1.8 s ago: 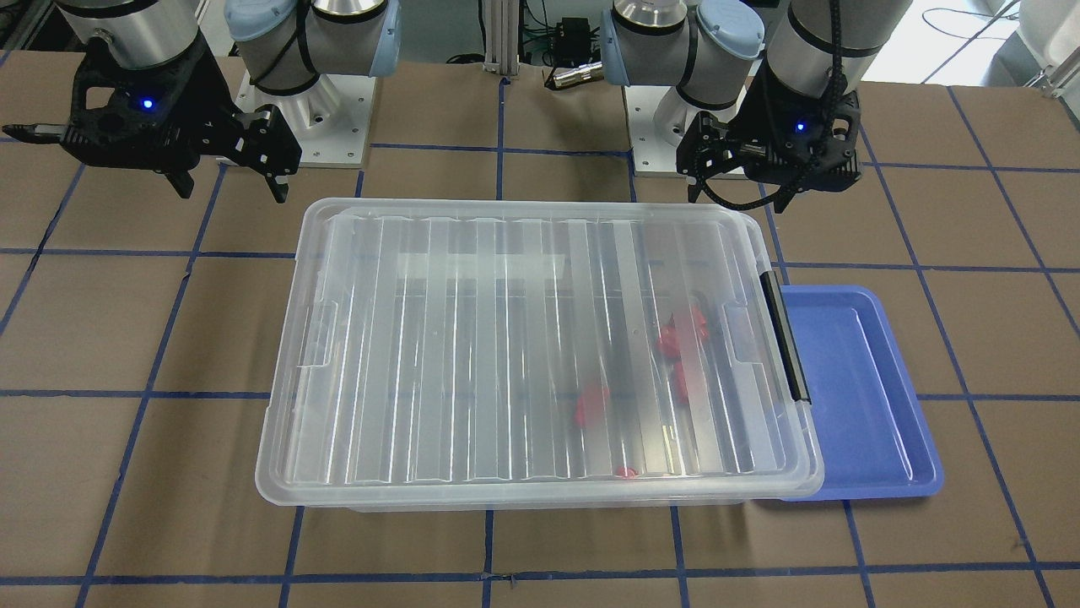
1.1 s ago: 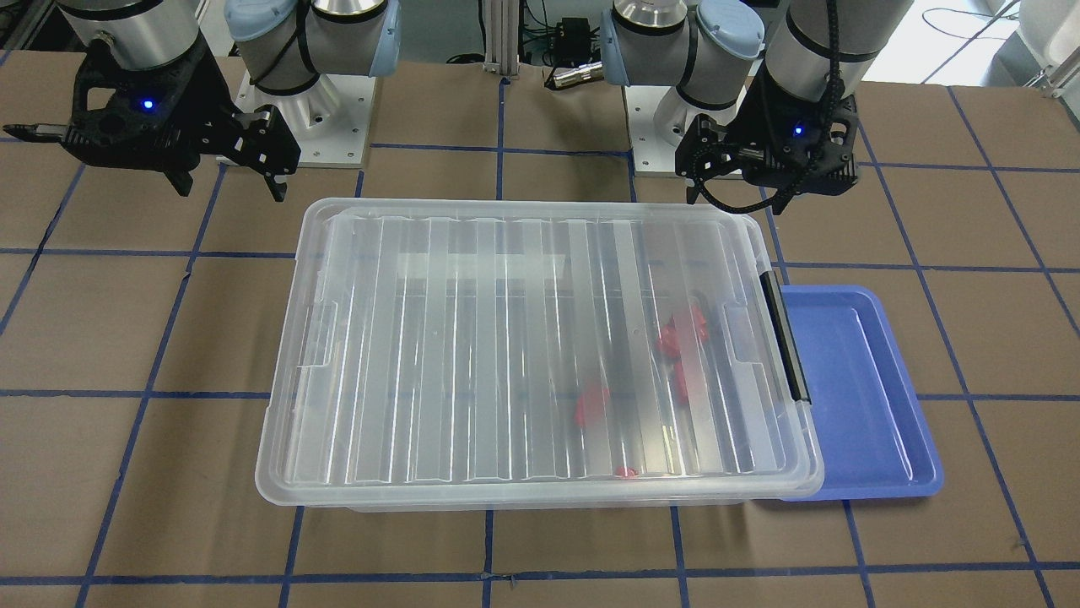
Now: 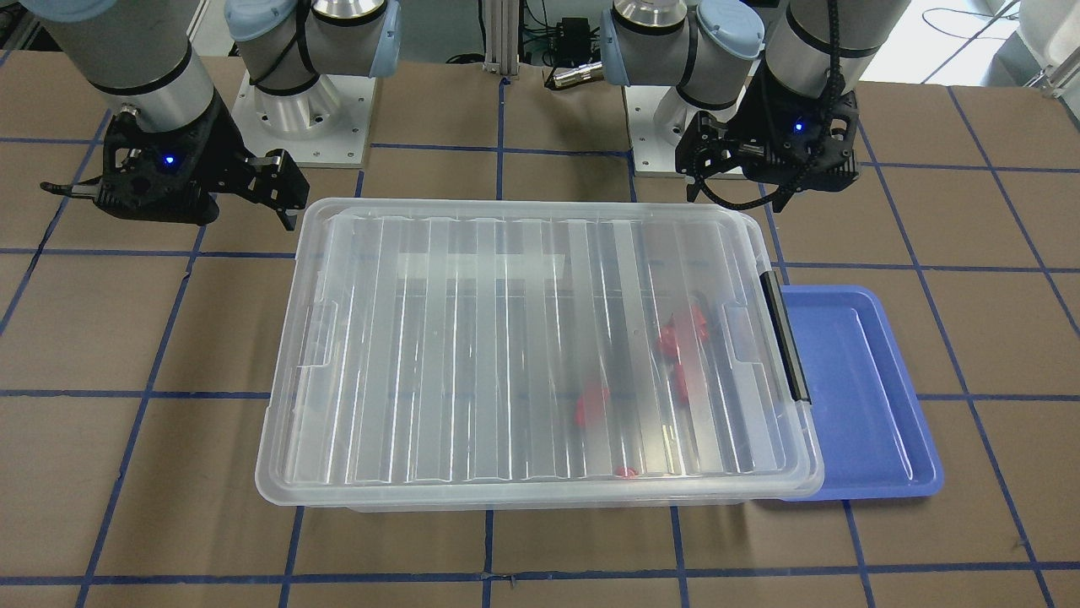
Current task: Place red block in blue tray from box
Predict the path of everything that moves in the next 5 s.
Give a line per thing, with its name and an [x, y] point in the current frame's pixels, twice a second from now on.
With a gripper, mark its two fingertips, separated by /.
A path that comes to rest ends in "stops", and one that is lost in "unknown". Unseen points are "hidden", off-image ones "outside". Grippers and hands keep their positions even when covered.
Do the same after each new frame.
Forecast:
clear plastic box lid: [537, 348] [537, 348] [537, 348] [537, 348] [537, 348] [491, 348] [437, 348] [393, 345] [359, 343] [351, 342] [343, 341]
robot's left gripper: [771, 207]/[693, 196] [770, 207]/[693, 197] [770, 210]/[693, 200] [771, 210]/[694, 200] [771, 209]/[693, 199] [772, 206]/[694, 196] [772, 205]/[694, 196] [771, 206]/[693, 197] [772, 207]/[694, 197] [766, 218]/[689, 208] [752, 287]/[677, 278]
robot's right gripper: [290, 235]/[210, 231] [291, 271]/[212, 267] [292, 303]/[213, 300] [299, 338]/[222, 338] [293, 344]/[217, 344] [246, 346]/[168, 347] [200, 344]/[119, 348] [153, 339]/[70, 348] [115, 334]/[29, 346] [99, 331]/[12, 343] [82, 325]/outside

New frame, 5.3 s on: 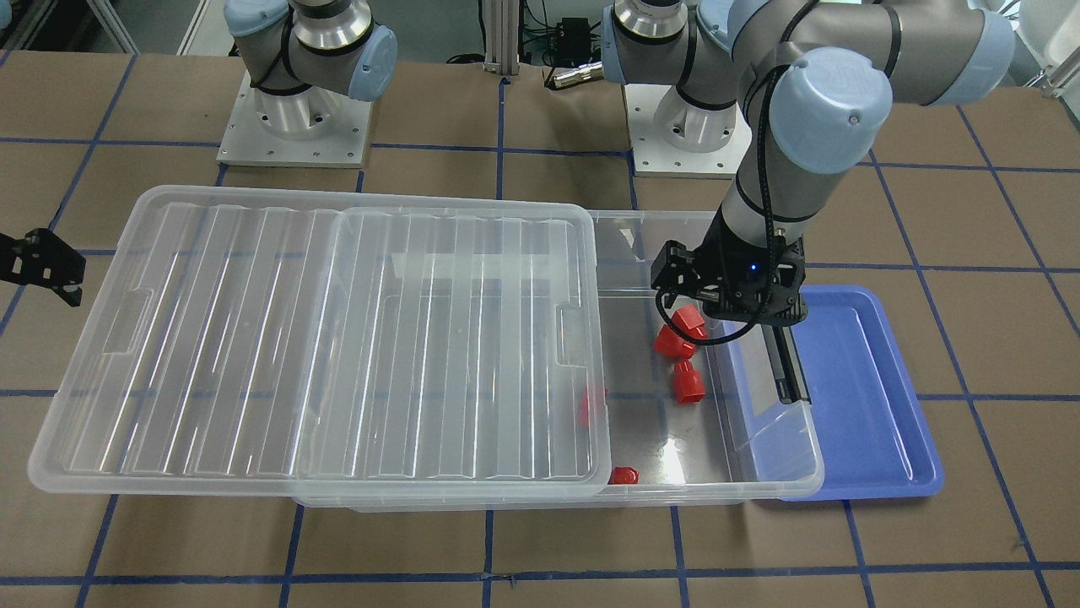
red block: [687, 382] [687, 382] [687, 382] [687, 382] [687, 382] [687, 382] [687, 382] [687, 382] [685, 379] [684, 375] [733, 358]
robot's left gripper: [742, 309]/[670, 302] [727, 339]/[660, 342] [730, 349]/[666, 355] [725, 360]/[662, 365] [711, 373]/[649, 376] [704, 372]/[645, 376] [700, 378]/[642, 381] [704, 379]/[647, 382] [687, 386]/[665, 387] [691, 381]/[668, 382] [705, 353]/[680, 354]
robot's right gripper: [74, 300]/outside [92, 246]/outside [124, 247]/[31, 247] [130, 243]/[39, 244] stops

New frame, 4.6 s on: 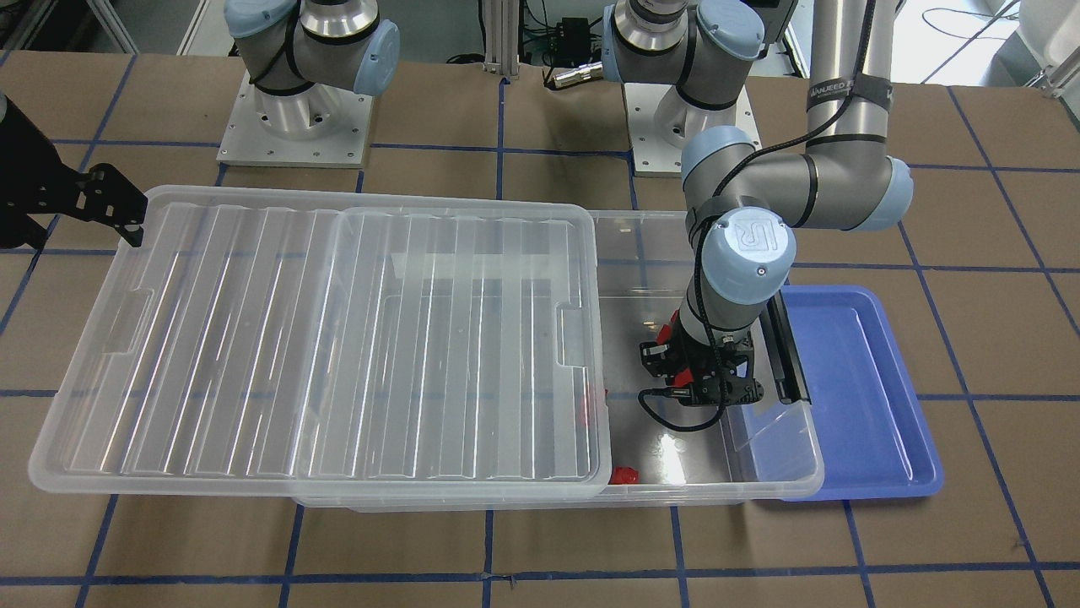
clear plastic box lid: [339, 341] [339, 341] [339, 341] [339, 341] [339, 341] [339, 341] [340, 341] [345, 341] [362, 342] [414, 345] [463, 347]
red block: [683, 375] [741, 355] [798, 335] [847, 347] [856, 374] [842, 387] [829, 387] stops
robot's left gripper: [692, 377]/[669, 379] [708, 348]/[682, 349] [786, 327]/[759, 329] [865, 337]/[840, 335] [861, 380]/[838, 375] [851, 386]/[822, 380] [892, 358]/[828, 346] [831, 285]/[753, 277] [762, 219]/[677, 212] [796, 196]/[708, 191] [797, 210]/[712, 206]
robot's right gripper: [136, 239]/[46, 241] [136, 239]/[46, 241] [133, 240]/[43, 241] [108, 244]/[18, 242] [38, 266]/outside [31, 314]/outside [60, 318]/outside [89, 322]/[11, 321] [108, 323]/[31, 322] [160, 330]/[82, 327] [223, 334]/[146, 329]

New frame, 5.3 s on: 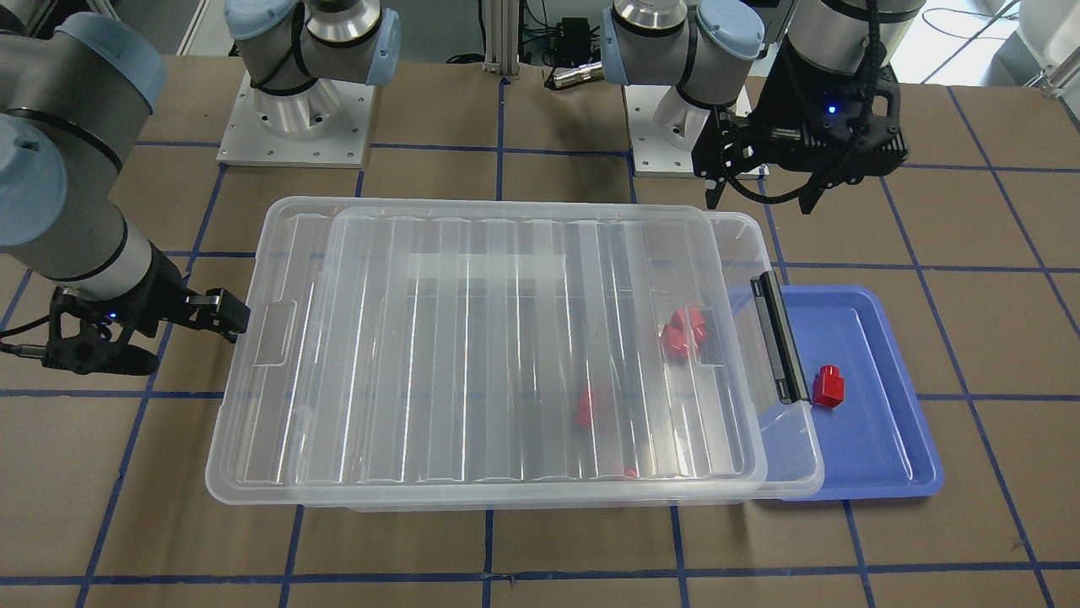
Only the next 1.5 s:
clear plastic box lid: [489, 348] [515, 348] [538, 348] [538, 348]
robot's right gripper: [248, 333]/[172, 328] [278, 332]/[203, 326] [277, 333]/[200, 326] [259, 293]/[176, 286]

